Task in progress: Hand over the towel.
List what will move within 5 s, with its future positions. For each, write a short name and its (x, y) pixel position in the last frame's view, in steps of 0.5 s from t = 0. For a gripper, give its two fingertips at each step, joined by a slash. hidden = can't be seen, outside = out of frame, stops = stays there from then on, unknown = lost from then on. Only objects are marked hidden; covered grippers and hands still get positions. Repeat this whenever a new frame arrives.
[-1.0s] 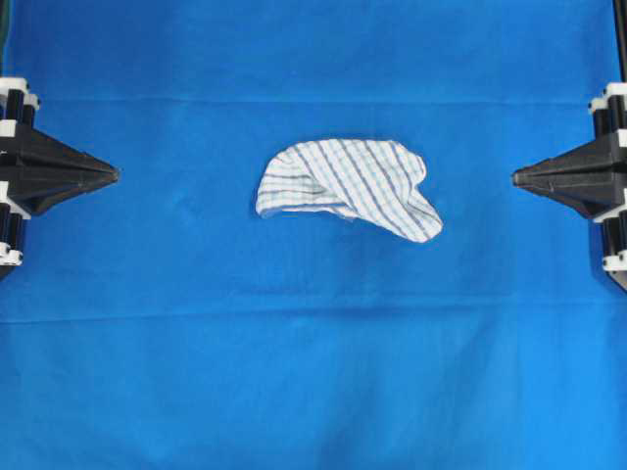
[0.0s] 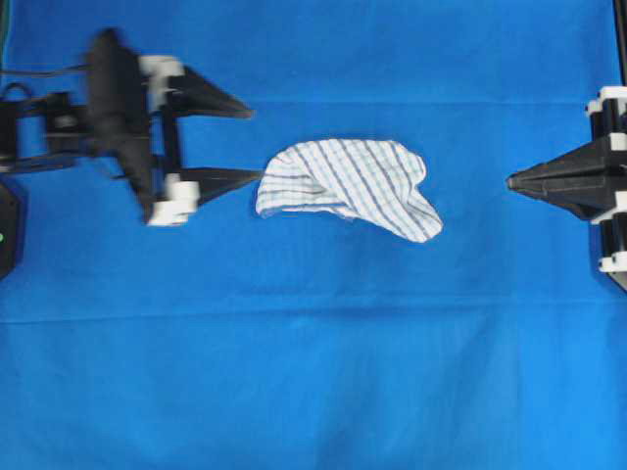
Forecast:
white towel with blue stripes: (349, 185) (349, 185) (348, 186) (346, 185) (311, 179) (283, 175) (280, 177) (258, 184) (251, 184) (251, 185) (285, 173)
robot's left gripper: (249, 103)/(258, 177) (320, 140)/(331, 201) (320, 159)/(328, 204) (321, 161)/(322, 170) (292, 120)/(294, 132) (246, 135)/(247, 148) (246, 139)/(247, 152) (246, 141)/(246, 154) (243, 147)/(243, 160) (244, 149)/(244, 162) (195, 102)/(195, 193)
robot's right gripper: (506, 208)/(504, 186) (498, 214)/(495, 192) (492, 217)/(490, 195) (492, 217)/(489, 195) (492, 217)/(489, 195) (490, 215)/(488, 193) (440, 238)/(434, 158) (290, 219)/(294, 135) (252, 215)/(256, 144) (254, 196)/(256, 165) (319, 192)/(320, 160)

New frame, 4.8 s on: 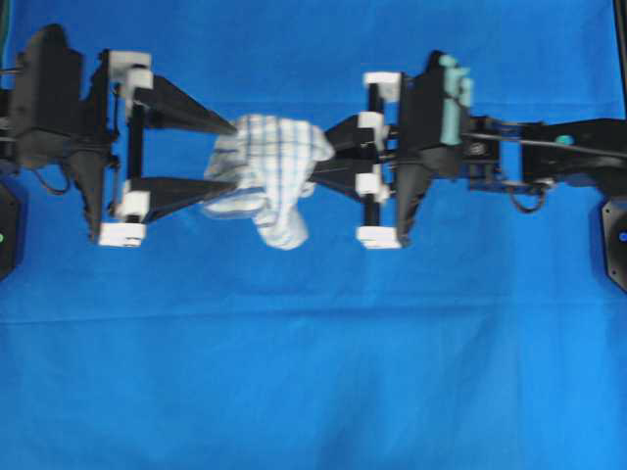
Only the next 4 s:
white towel with blue stripes: (266, 174) (319, 172) (337, 173) (293, 196) (302, 202) stops
robot's left gripper: (227, 120)/(227, 186) (141, 94)/(139, 187) (136, 94)/(134, 187) (137, 96)/(134, 188) (137, 97)/(135, 189) (138, 98)/(135, 190) (138, 99)/(136, 190) (138, 100)/(136, 191) (75, 104)/(70, 196)
robot's right gripper: (280, 193)/(282, 162) (388, 187)/(388, 155) (350, 191)/(351, 161) (301, 212)/(303, 188) (312, 218)/(315, 194) (311, 237)/(316, 172) (361, 212)/(362, 128) (384, 208)/(384, 121) (481, 206)/(479, 117)

